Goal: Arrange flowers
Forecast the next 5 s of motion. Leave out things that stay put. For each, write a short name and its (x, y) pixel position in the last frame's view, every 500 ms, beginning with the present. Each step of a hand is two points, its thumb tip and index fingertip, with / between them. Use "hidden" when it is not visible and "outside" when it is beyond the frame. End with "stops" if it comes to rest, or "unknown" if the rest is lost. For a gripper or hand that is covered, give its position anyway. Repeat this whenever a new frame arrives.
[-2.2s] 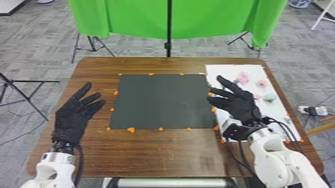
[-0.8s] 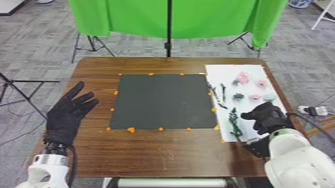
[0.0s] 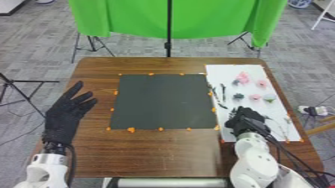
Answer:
green leafy sprig: (235, 124) hidden hidden hidden hidden hidden hidden hidden hidden (135, 113) (133, 118)
left hand: (96, 100)/(81, 82) (95, 100)/(80, 82) (92, 97)/(77, 78) (90, 94)/(73, 75) (93, 85)/(77, 65) (98, 75)/(82, 54) (101, 68)/(85, 46) (97, 74)/(81, 51) (93, 79)/(77, 57) (90, 83)/(73, 62) (90, 82)/(74, 61)
right hand: (226, 125)/(234, 115) (227, 124)/(233, 115) (201, 107)/(207, 96) (174, 90)/(180, 77) (158, 90)/(162, 79) (145, 96)/(147, 86) (134, 101)/(135, 92) (135, 105)/(137, 96) (136, 109)/(139, 101) (137, 114)/(140, 105) (134, 119)/(136, 109)

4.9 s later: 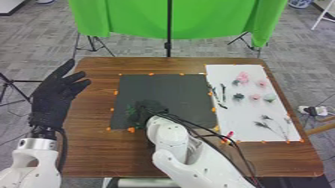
green leafy sprig: (135, 116) (124, 122) (127, 126) hidden (127, 116) (129, 115) (133, 111) stops
left hand: (90, 81)/(73, 61) (92, 83)/(76, 62) (92, 83)/(76, 62) (105, 81)/(94, 61) (104, 75)/(90, 54) (104, 78)/(91, 57) (95, 80)/(80, 59) (90, 84)/(74, 64) (81, 91)/(62, 72) (80, 92)/(61, 73) (80, 92)/(60, 73)
right hand: (136, 117)/(138, 108) (127, 123)/(129, 112) (118, 121)/(119, 110) (97, 138)/(100, 123) (125, 117)/(127, 103) (124, 116)/(128, 102) (126, 113)/(131, 98) (117, 109)/(123, 95) (194, 67)/(200, 59) (271, 100)/(288, 90) (274, 123)/(288, 111)

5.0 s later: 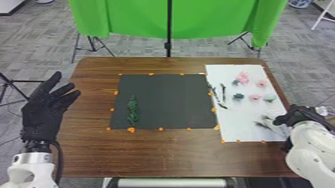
branched stem with seed heads: (275, 127) (253, 115) (232, 102) (201, 100) (158, 111) (158, 117) stops
left hand: (80, 92)/(60, 73) (78, 92)/(57, 73) (76, 92)/(55, 73) (76, 92)/(55, 72) (79, 90)/(59, 69) (86, 87)/(68, 66) (87, 89)/(70, 68) (83, 93)/(65, 73) stops
right hand: (274, 123)/(288, 111) (253, 112)/(264, 101) (232, 101)/(240, 91) (201, 97)/(205, 88) (153, 105)/(154, 96) (153, 111)/(154, 102) (148, 108)/(153, 96) (167, 93)/(178, 83) (209, 93)/(218, 85) (212, 95)/(217, 88) (215, 93)/(219, 85)

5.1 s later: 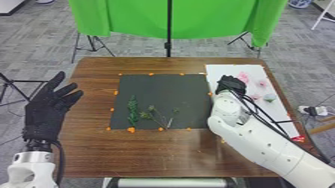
left hand: (82, 92)/(63, 73) (80, 93)/(61, 74) (78, 93)/(58, 73) (78, 93)/(59, 74) (79, 93)/(60, 74) (79, 94)/(60, 74) (79, 94)/(59, 75) (79, 95)/(60, 75) (80, 95)/(61, 76) (81, 95)/(62, 76) (86, 83)/(67, 63)
right hand: (216, 92)/(220, 85) (221, 85)/(226, 76) (203, 78)/(209, 67) (180, 104)/(186, 95) (177, 111)/(184, 102) (192, 105)/(201, 95) (217, 92)/(229, 81) (225, 88)/(236, 77) (221, 89)/(230, 79) (216, 90)/(223, 80) (161, 98)/(163, 87)

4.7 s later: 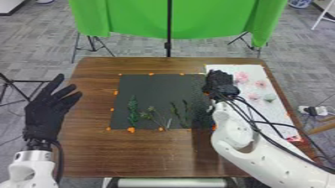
left hand: (81, 93)/(62, 75) (89, 76)/(71, 55) (93, 65)/(76, 42) (96, 62)/(78, 39) (88, 64)/(68, 41) (80, 77)/(59, 55) (78, 88)/(57, 68) (79, 89)/(58, 69) (79, 89)/(57, 69) (78, 88)/(56, 69) (79, 82)/(57, 62)
right hand: (203, 89)/(208, 79) (134, 105)/(133, 92) (110, 112)/(107, 99) (113, 113)/(109, 101) (114, 114)/(111, 100) (150, 89)/(150, 76) (204, 73)/(208, 64) (238, 92)/(243, 82) (248, 100)/(253, 90) (249, 95)/(254, 87) (223, 88)/(226, 79)

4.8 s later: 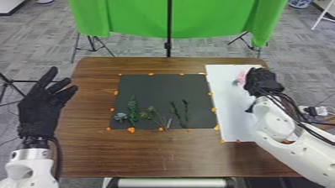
left hand: (77, 88)/(55, 68) (81, 74)/(60, 53) (86, 60)/(64, 37) (89, 55)/(68, 31) (92, 56)/(72, 32) (87, 58)/(66, 34) (80, 75)/(58, 53) (79, 89)/(57, 69) (79, 88)/(55, 68) (78, 90)/(54, 71) (77, 93)/(55, 74)
right hand: (244, 88)/(249, 79) (191, 89)/(192, 79) (137, 90)/(134, 79) (117, 90)/(114, 78) (120, 90)/(117, 77) (118, 88)/(117, 72) (166, 74)/(169, 60) (228, 68)/(236, 57) (262, 87)/(273, 77) (263, 95)/(272, 87) (252, 94)/(258, 86)

